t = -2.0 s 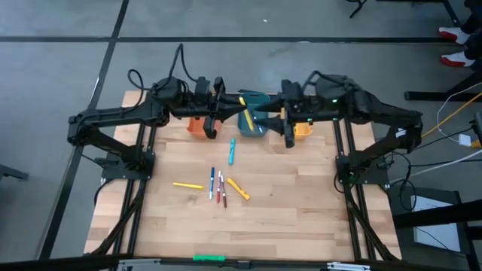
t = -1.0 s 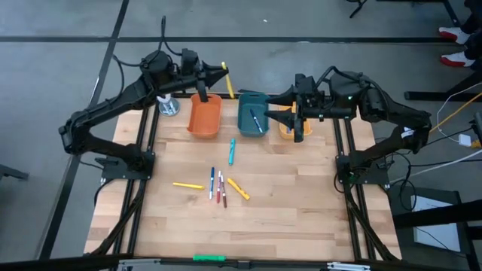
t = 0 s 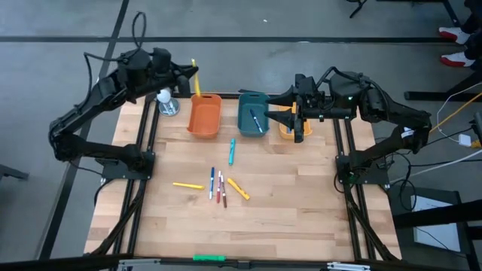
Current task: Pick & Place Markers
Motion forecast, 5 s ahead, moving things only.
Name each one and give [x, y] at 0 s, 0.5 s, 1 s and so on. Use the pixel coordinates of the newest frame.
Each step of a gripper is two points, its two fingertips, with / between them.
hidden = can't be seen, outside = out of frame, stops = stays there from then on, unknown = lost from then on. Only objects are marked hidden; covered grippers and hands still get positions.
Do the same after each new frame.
yellow marker: [196, 78] [199, 90] [197, 93] [198, 101] [200, 110] [202, 116] [204, 117] [205, 116] [205, 118] stops
robot's left gripper: [197, 66]/[197, 67] [201, 78]/[202, 79] [201, 83]/[202, 83] [202, 91]/[203, 91] [204, 100]/[205, 101] [207, 107]/[208, 108] [209, 110]/[210, 110] [208, 108]/[209, 109] [208, 111]/[210, 112] stops

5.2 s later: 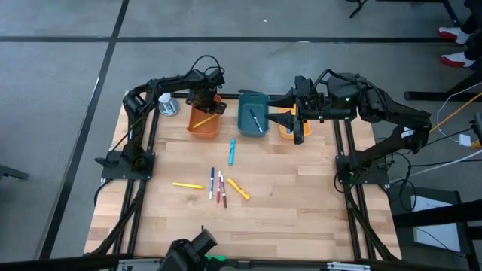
robot's left gripper: [207, 113]/[212, 114] [209, 115]/[210, 116] [209, 103]/[209, 103] [213, 86]/[213, 86] [219, 90]/[219, 90] [223, 120]/[223, 120] [215, 158]/[215, 158] [211, 169]/[211, 169] [205, 176]/[205, 177] [202, 177]/[202, 177] [203, 192]/[203, 192]
robot's right gripper: [265, 116]/[267, 104] [265, 116]/[267, 104] [265, 116]/[267, 104] [265, 116]/[267, 104] [267, 114]/[267, 113] [269, 129]/[269, 129] [273, 147]/[273, 147] stops

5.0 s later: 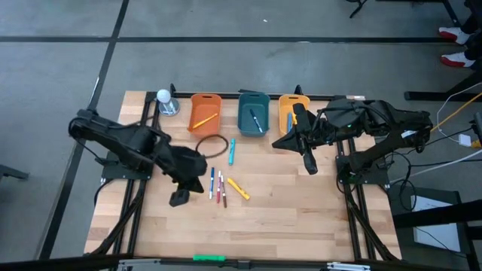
robot's left gripper: [203, 192]/[203, 193] [199, 189]/[199, 190] [194, 186]/[193, 191] [193, 180]/[191, 191] [195, 179]/[193, 190] [198, 176]/[195, 187] [204, 174]/[201, 185] [199, 177]/[196, 188] [195, 181]/[193, 191] [194, 184]/[192, 194] [198, 182]/[196, 192]

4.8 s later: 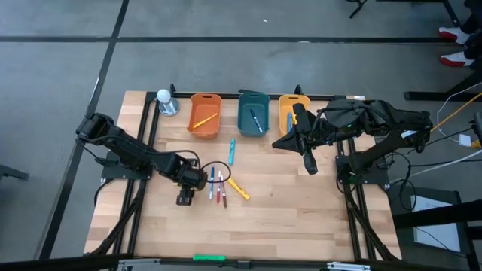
yellow marker: [188, 185] [188, 185] [188, 186] [188, 186] [188, 187] [187, 187] [187, 187] [189, 186] [194, 183] [203, 175] [208, 160]
robot's left gripper: [196, 183]/[194, 193] [198, 182]/[196, 193] [198, 184]/[196, 193] [197, 188]/[196, 190] [196, 188]/[196, 190] [196, 188]/[196, 189] [196, 188]/[196, 189] [198, 185]/[198, 187] [204, 181]/[204, 183] [213, 175]/[213, 176] [216, 154]/[216, 156]

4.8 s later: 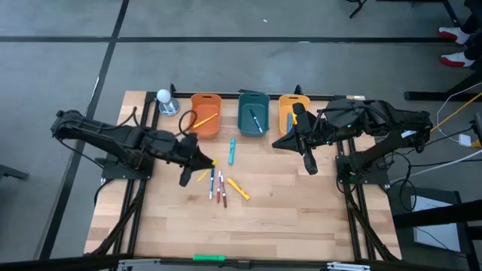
yellow marker: [208, 170] [209, 146] [208, 122] [203, 102] [198, 87] [198, 86] [201, 92] [203, 101] [204, 109] [205, 114] [206, 120]
robot's left gripper: [215, 164]/[215, 166] [215, 140]/[215, 142] [212, 115]/[213, 117] [206, 94]/[207, 95] [198, 78]/[200, 79] [202, 77]/[204, 78] [205, 84]/[206, 85] [206, 94]/[207, 95] [209, 103]/[210, 104] [210, 109]/[211, 110] [209, 115]/[211, 116]

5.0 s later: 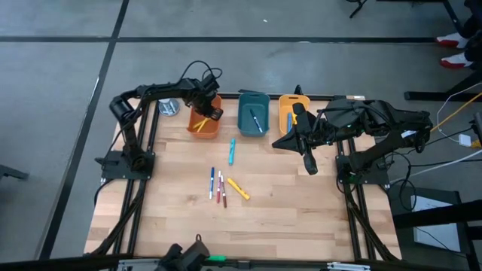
robot's left gripper: [209, 115]/[211, 116] [209, 117]/[211, 118] [208, 116]/[212, 118] [207, 117]/[211, 119] [208, 119]/[208, 119] [208, 110]/[208, 110] [207, 100]/[207, 100] [212, 98]/[212, 98] [221, 106]/[221, 106] [213, 123]/[213, 123] [211, 147]/[211, 147]

